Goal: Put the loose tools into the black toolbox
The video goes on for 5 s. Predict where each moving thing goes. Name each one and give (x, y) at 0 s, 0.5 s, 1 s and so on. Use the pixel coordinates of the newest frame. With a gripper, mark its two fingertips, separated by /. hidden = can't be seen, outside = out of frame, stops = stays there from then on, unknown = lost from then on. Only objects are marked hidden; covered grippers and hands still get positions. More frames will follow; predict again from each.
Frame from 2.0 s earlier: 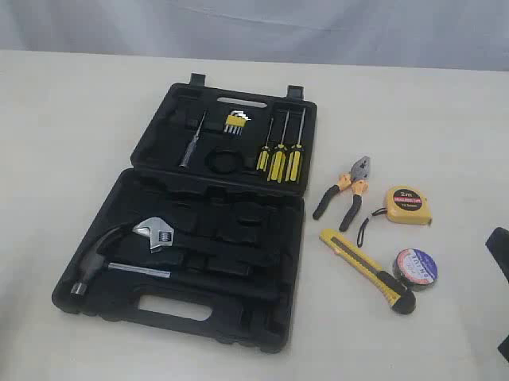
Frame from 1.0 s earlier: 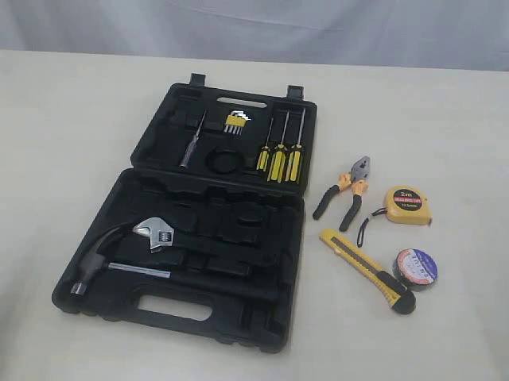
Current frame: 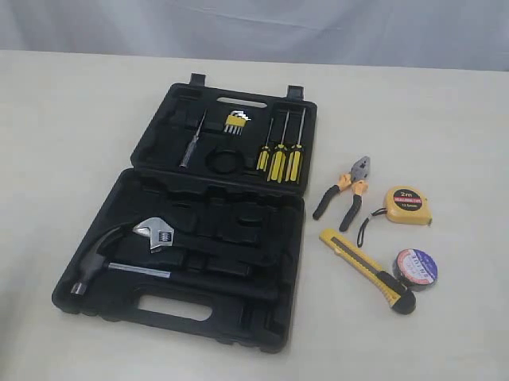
roll of electrical tape: (416, 268) (416, 268) (416, 268) (416, 268) (417, 270) (419, 274) (405, 230) (331, 170) (257, 162) (236, 146) (235, 151)
robot's right gripper: outside (498, 219)/(498, 219) (437, 264)/(439, 264) (390, 255)/(445, 254) (391, 256)/(444, 260) (395, 272)/(440, 274) (398, 237)/(446, 234) (292, 154)/(342, 143) (219, 179)/(262, 164) (210, 147)/(247, 129) (207, 156)/(240, 142)

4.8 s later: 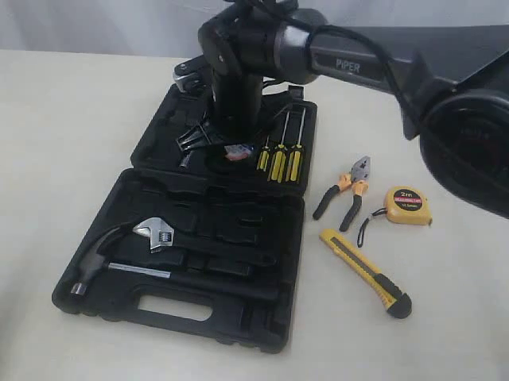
roll of electrical tape: (237, 150) (233, 153) (229, 156) (227, 157) (226, 158) stops
robot's right gripper: (217, 160)/(251, 145) (209, 166)/(241, 152) (209, 169)/(254, 148) (222, 138)/(236, 133) (224, 162)/(224, 162) (219, 146)/(219, 146) (221, 144)/(221, 144) (293, 130)/(293, 130) (446, 202)/(446, 202) (401, 183)/(449, 182) (376, 203)/(431, 199)

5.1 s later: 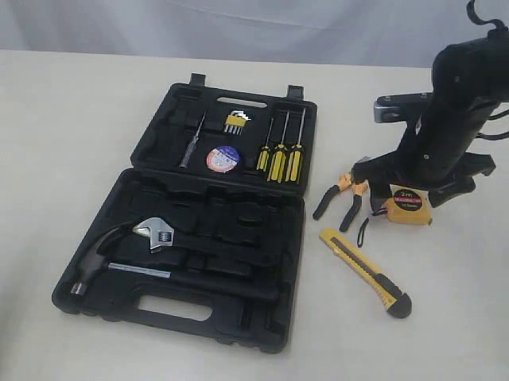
yellow tape measure: (408, 206) (408, 206) (409, 205) (395, 198) (307, 164) (220, 129) (183, 144) (159, 171) (139, 193) (137, 194) (134, 195)
robot's right gripper: (375, 204)/(431, 201) (389, 193)/(441, 196) (384, 207)/(434, 207) (388, 209)/(430, 209) (363, 160)/(414, 162) (191, 123)/(255, 124) (115, 146)/(172, 152) (120, 183)/(170, 187) (114, 194)/(163, 198) (108, 197)/(157, 199) (99, 202)/(156, 206)

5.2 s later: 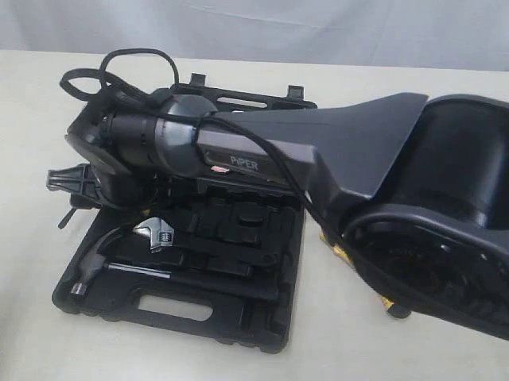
robot's right gripper: (102, 202)/(159, 204) (114, 169)/(132, 169) (123, 187)/(123, 187) (125, 176)/(125, 176) (136, 188)/(136, 188) (136, 192)/(136, 192) (198, 105)/(198, 105) (385, 211)/(385, 211) (397, 258)/(398, 258) (389, 240)/(399, 233) (365, 289)/(394, 263)

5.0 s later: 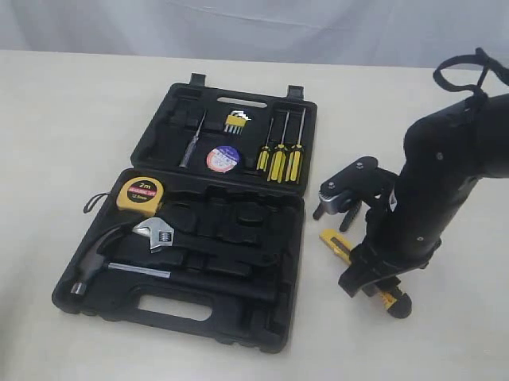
yellow utility knife: (367, 273) (360, 244) (353, 216) (282, 152) (182, 82) hidden hidden hidden hidden (168, 133) (168, 133)
robot's right gripper: (365, 289)/(394, 263) (368, 299)/(393, 276) (373, 291)/(396, 280) (260, 160)/(294, 159) (107, 73)/(141, 80) (138, 123)/(162, 128) (144, 131)/(168, 135) (160, 139)/(162, 140) (151, 135)/(152, 135) (155, 125)/(155, 125) (159, 136)/(159, 136)

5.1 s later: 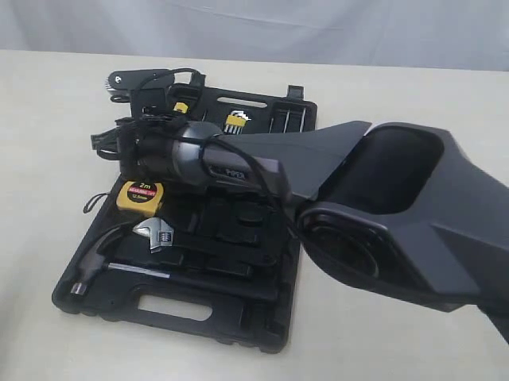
robot's right gripper: (158, 135)/(158, 135) (148, 127)/(148, 127) (151, 38)/(151, 38) outside (404, 164)/(404, 164) (376, 184)/(376, 184) (382, 131)/(382, 131) (370, 158)/(370, 158) (365, 163)/(365, 163) (363, 162)/(363, 162) (340, 159)/(385, 165)

